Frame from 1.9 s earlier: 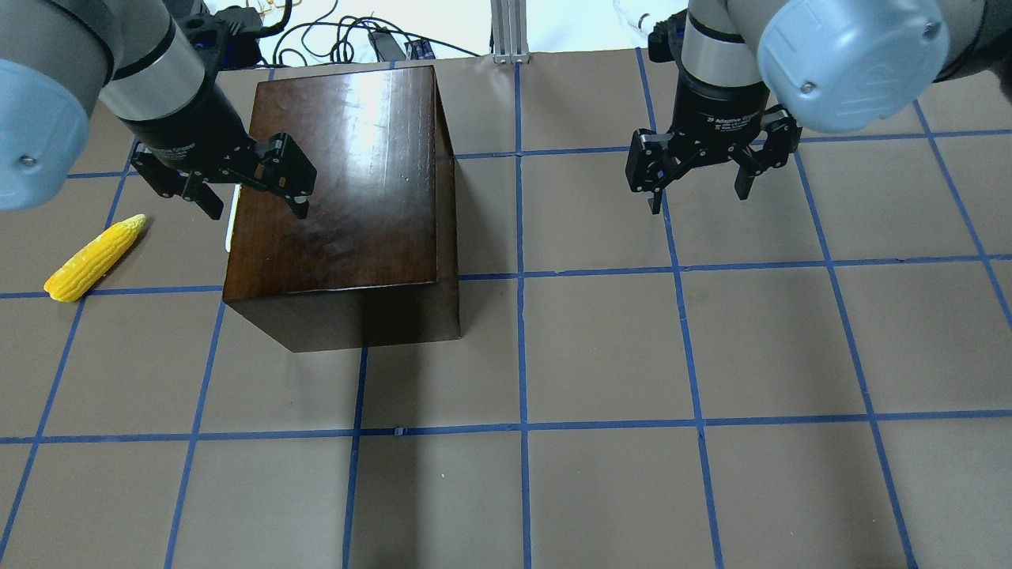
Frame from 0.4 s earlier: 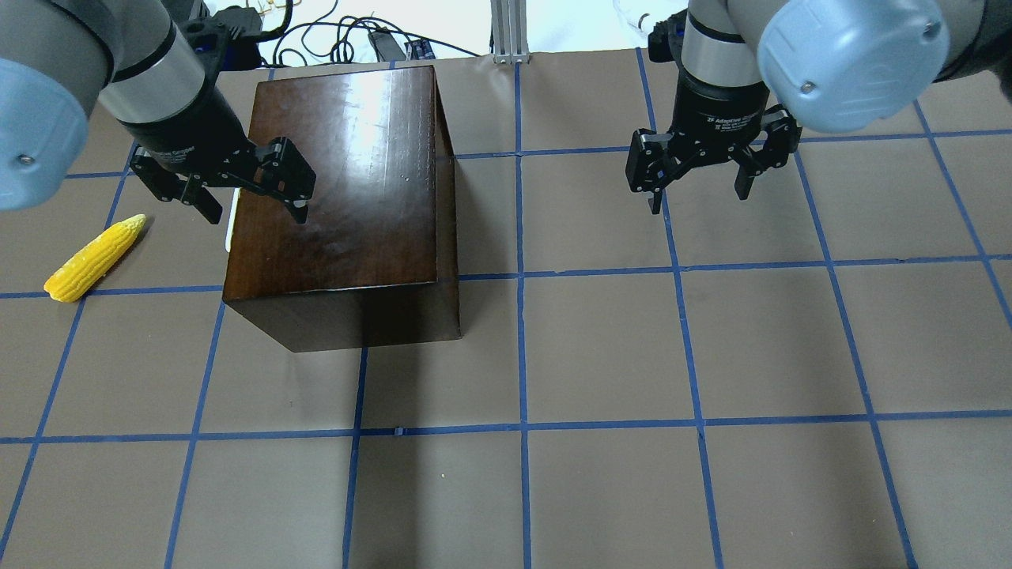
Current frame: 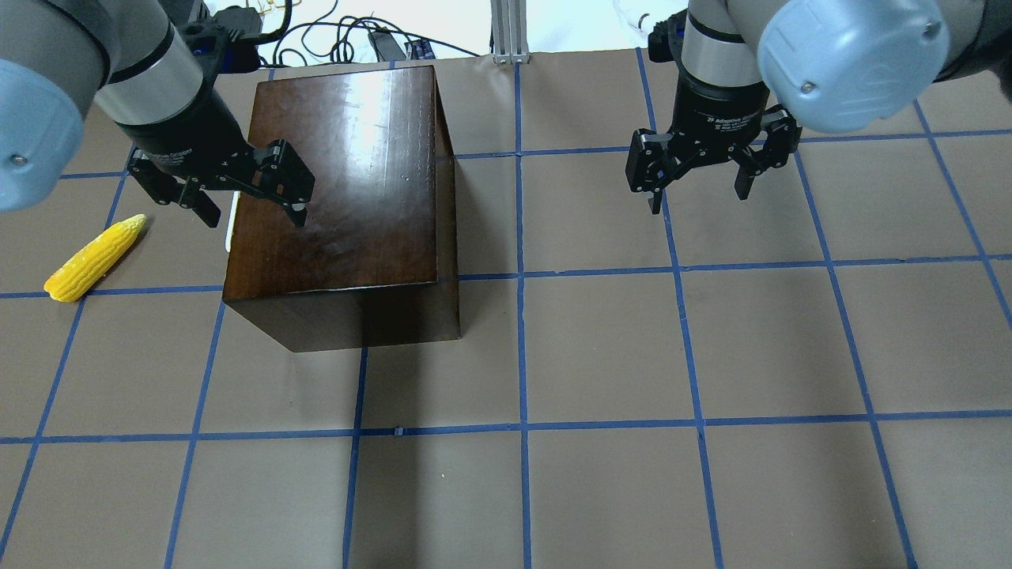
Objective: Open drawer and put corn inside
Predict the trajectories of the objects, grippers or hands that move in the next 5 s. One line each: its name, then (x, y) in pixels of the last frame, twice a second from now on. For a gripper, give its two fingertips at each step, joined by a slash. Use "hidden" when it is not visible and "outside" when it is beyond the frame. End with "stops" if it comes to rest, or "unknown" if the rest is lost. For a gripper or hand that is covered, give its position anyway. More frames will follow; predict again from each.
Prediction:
robot's left gripper: (222, 221)/(301, 220) (214, 217)/(293, 216) (212, 213)/(291, 212) (199, 196)/(277, 192) (150, 187)/(226, 177) (94, 185)/(166, 177) (79, 195)/(143, 187) (118, 198)/(173, 188) (153, 202)/(202, 189) (182, 207)/(228, 193) (200, 215)/(245, 202)

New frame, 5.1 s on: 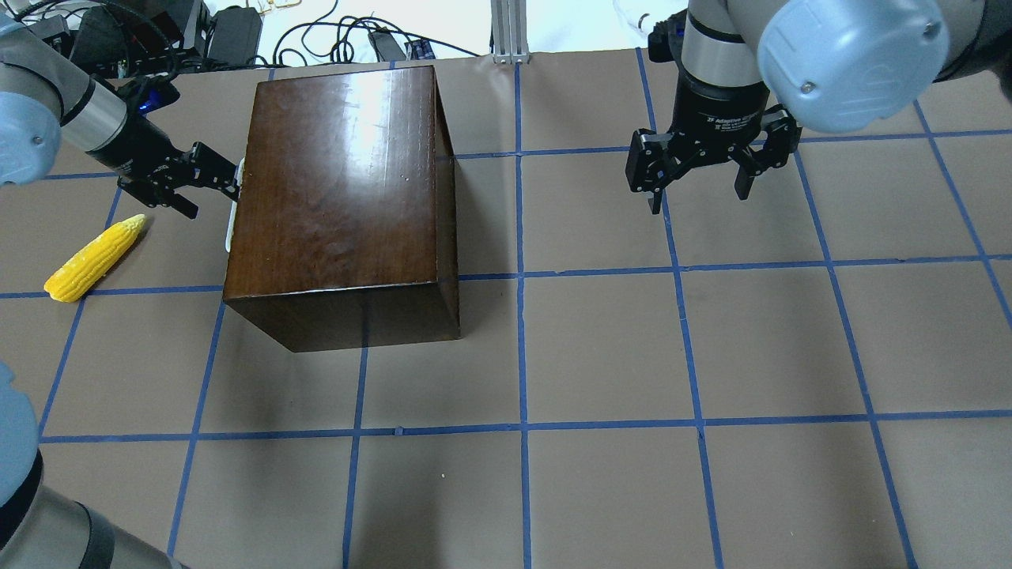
wooden drawer with white handle: (310, 207) (310, 207) (310, 207) (309, 207) (305, 207) (298, 207) (283, 209) (275, 210) (267, 211) (258, 212) (247, 212)
robot's left gripper: (202, 217)/(246, 203) (208, 222)/(252, 209) (209, 224)/(252, 211) (206, 223)/(249, 211) (203, 222)/(246, 210) (198, 217)/(242, 206) (180, 217)/(223, 207) (169, 212)/(211, 202) (160, 211)/(202, 203) (149, 210)/(192, 205) (144, 210)/(187, 205)

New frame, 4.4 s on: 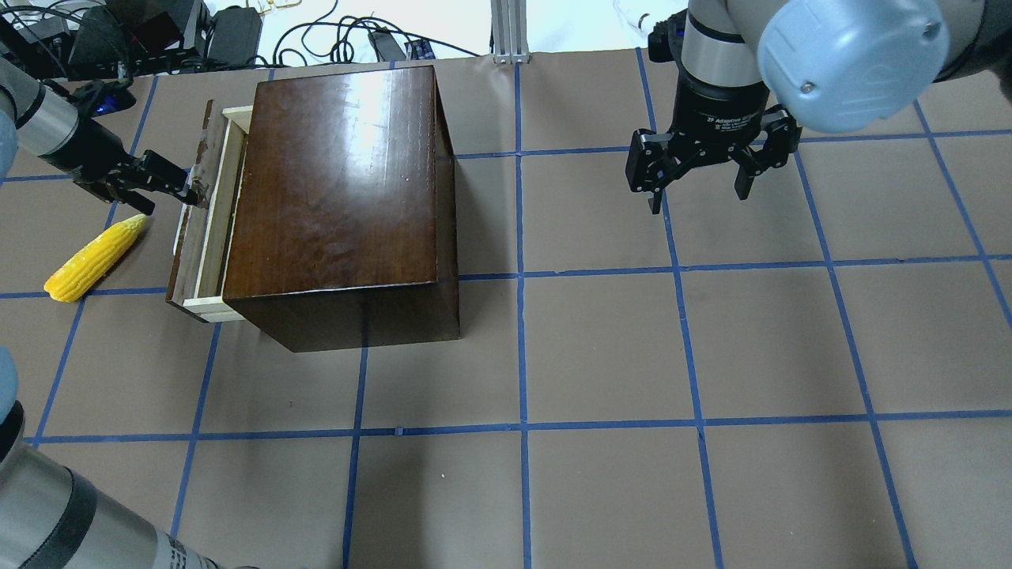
wooden drawer with white handle: (259, 212) (248, 212) (237, 213) (228, 214) stops
robot's left gripper: (150, 210)/(193, 204) (144, 210)/(188, 205) (129, 209)/(173, 204) (118, 209)/(161, 205) (107, 204)/(152, 202) (68, 190)/(118, 190) (27, 203)/(75, 215) (25, 231)/(59, 253) (43, 255)/(68, 283) (56, 263)/(79, 291) (66, 271)/(82, 290)

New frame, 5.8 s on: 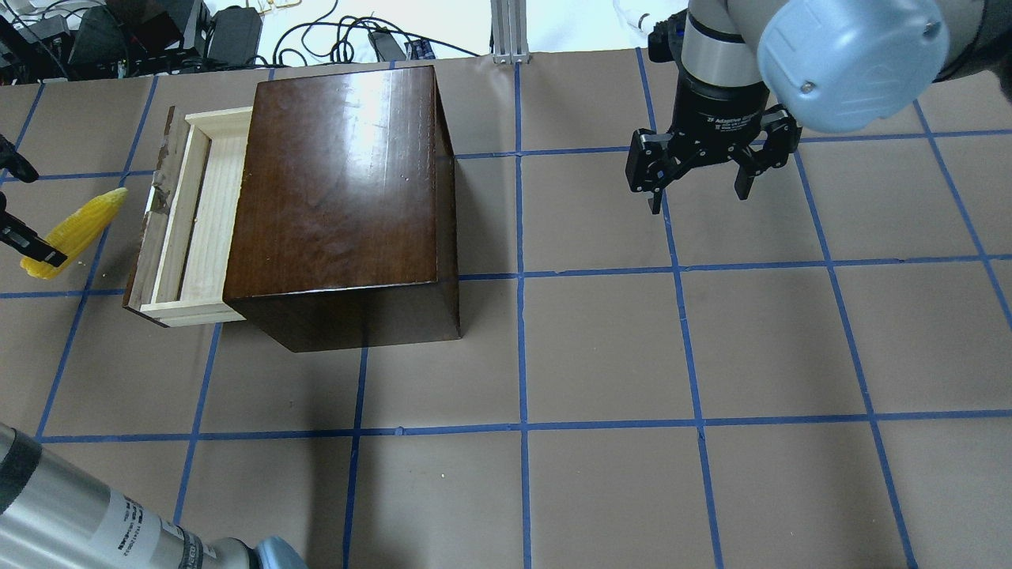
yellow corn cob: (74, 232) (55, 182) (58, 139) (121, 136) (178, 158) (198, 177) (203, 184) (210, 192) (213, 198) stops
robot's left gripper: (45, 248)/(55, 255) (18, 202)/(32, 207) (32, 166)/(50, 168) (114, 156)/(133, 153) (174, 189)/(191, 185) (188, 204)/(205, 200) (197, 214)/(213, 210) (195, 219)/(226, 211) (178, 210)/(231, 196) (134, 172)/(195, 158) (132, 136)/(204, 131)

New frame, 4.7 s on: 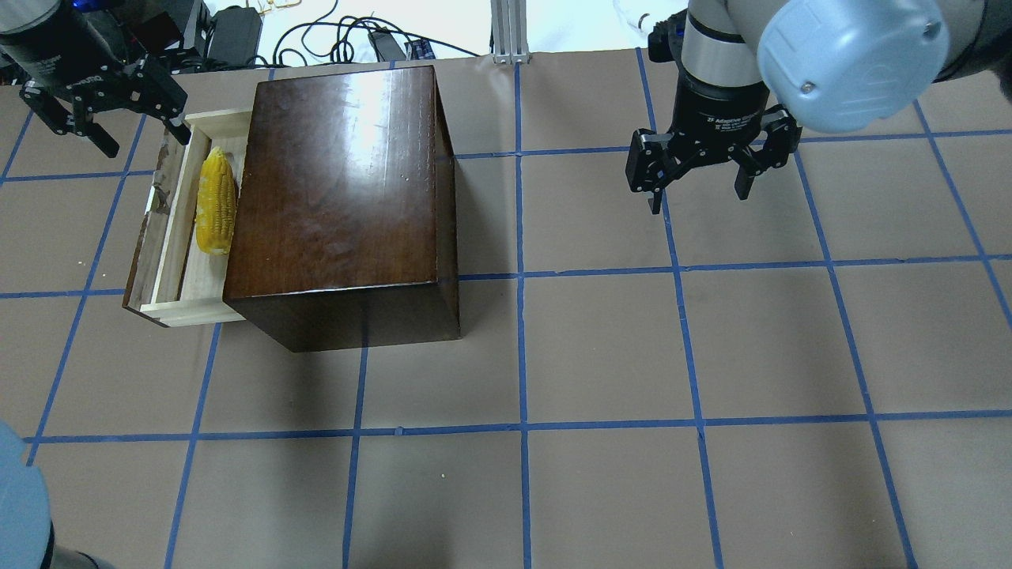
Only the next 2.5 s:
robot's left gripper: (118, 153)/(185, 141) (153, 128)/(228, 129) (198, 141)/(276, 143) (236, 188)/(313, 189) (237, 211)/(314, 213) (236, 213)/(314, 214)

